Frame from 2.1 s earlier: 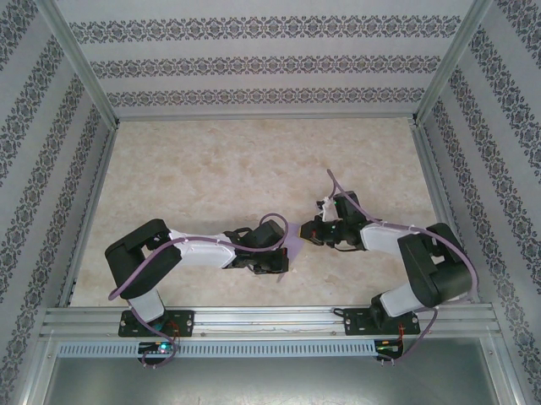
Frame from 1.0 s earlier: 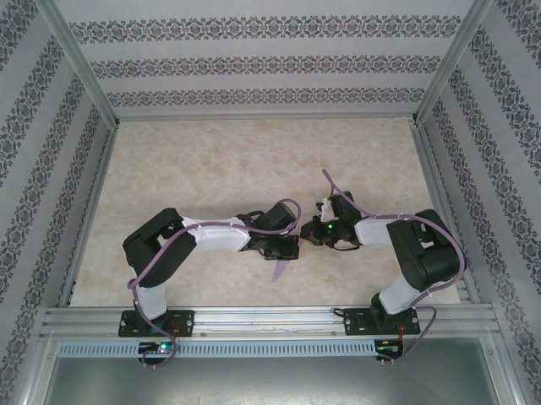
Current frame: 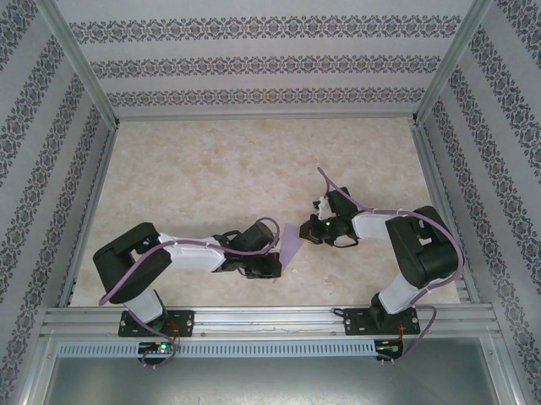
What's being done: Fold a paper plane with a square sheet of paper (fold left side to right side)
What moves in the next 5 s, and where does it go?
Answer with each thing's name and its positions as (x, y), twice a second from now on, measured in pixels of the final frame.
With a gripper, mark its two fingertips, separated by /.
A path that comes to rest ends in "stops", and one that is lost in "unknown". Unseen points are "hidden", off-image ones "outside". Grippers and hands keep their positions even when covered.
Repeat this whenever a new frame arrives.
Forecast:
purple folded paper: (288, 244) (290, 244) (291, 245) (292, 246) (292, 246) (292, 246) (283, 233) (275, 237) (283, 251) (289, 257) (291, 260)
robot's left gripper: (280, 274)/(280, 274) (272, 285)/(272, 285) (259, 257)/(266, 257) (271, 246)/(281, 245) (284, 245)/(293, 245) (287, 248)/(290, 248) (282, 237)/(282, 237) (270, 238)/(270, 238) (279, 257)/(280, 258) (287, 266)/(291, 269) (289, 269)/(293, 273)
robot's right gripper: (299, 237)/(299, 237) (299, 237)/(299, 237) (298, 223)/(304, 225) (317, 225)/(336, 233) (321, 234)/(340, 243) (320, 237)/(336, 247) (316, 231)/(330, 245) (309, 219)/(321, 233) (309, 225)/(318, 237) (311, 235)/(320, 246) (311, 242)/(319, 251)

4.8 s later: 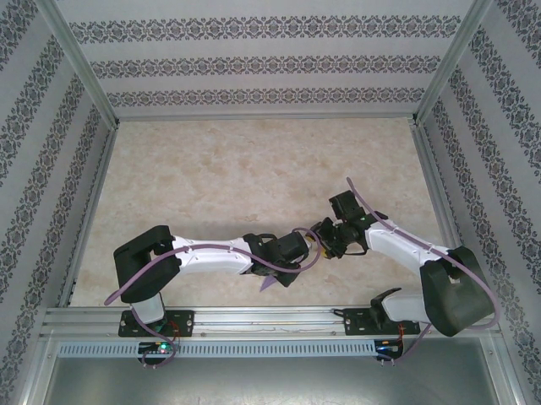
purple folded paper: (291, 260) (291, 260) (291, 260) (291, 260) (290, 262) (288, 261) (287, 257) (290, 254) (292, 251) (292, 239) (292, 236)
robot's left gripper: (289, 269)/(293, 273) (289, 269)/(293, 273) (289, 268)/(294, 272) (289, 268)/(294, 272) (289, 248)/(297, 254) (271, 245)/(280, 247) (271, 251)/(280, 253) (283, 252)/(283, 252) (283, 244)/(283, 244) (282, 233)/(282, 233) (282, 232)/(282, 232)
robot's right gripper: (309, 240)/(317, 249) (312, 242)/(318, 249) (306, 242)/(311, 247) (303, 249)/(307, 253) (305, 251)/(305, 251) (303, 246)/(303, 246) (302, 246)/(302, 246) (303, 246)/(303, 246) (311, 224)/(320, 229) (294, 239)/(304, 244) (289, 242)/(301, 247)

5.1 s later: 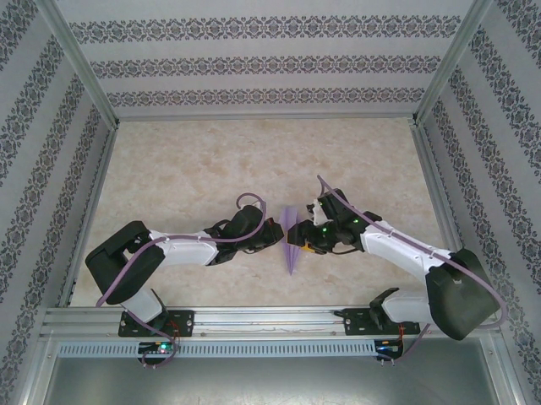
purple folded paper: (292, 235) (292, 235) (292, 236) (292, 236) (294, 222) (299, 199) (299, 190) stops
robot's left gripper: (282, 232)/(282, 232) (282, 232)/(282, 232) (282, 232)/(282, 232) (283, 232)/(283, 232) (273, 232)/(280, 228) (213, 209)/(226, 203) (204, 221)/(219, 215) (208, 224)/(222, 218) (206, 226)/(221, 221) (201, 220)/(216, 214) (186, 209)/(206, 200)
robot's right gripper: (288, 242)/(300, 247) (286, 243)/(297, 247) (288, 246)/(296, 247) (287, 246)/(292, 247) (292, 243)/(292, 243) (301, 205)/(301, 205) (299, 196)/(299, 196) (297, 200)/(299, 200) (293, 203)/(302, 203) (293, 203)/(307, 203) (293, 197)/(315, 197)

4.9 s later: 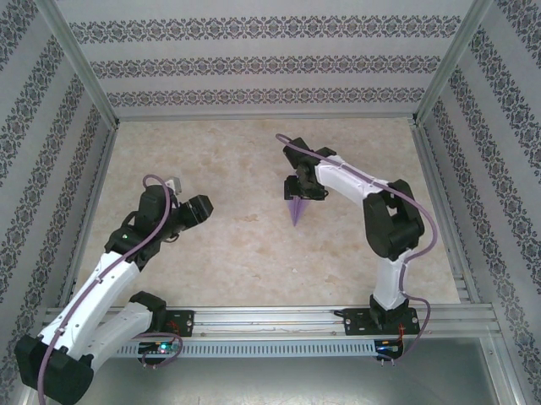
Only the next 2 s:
robot's left gripper: (191, 211)/(209, 204) (154, 203)/(183, 193) (141, 211)/(171, 203) (156, 198)/(186, 198) (167, 195)/(195, 198)
robot's right gripper: (292, 197)/(312, 197) (331, 193)/(362, 196) (349, 206)/(377, 212) (348, 191)/(376, 191) (350, 183)/(378, 184)

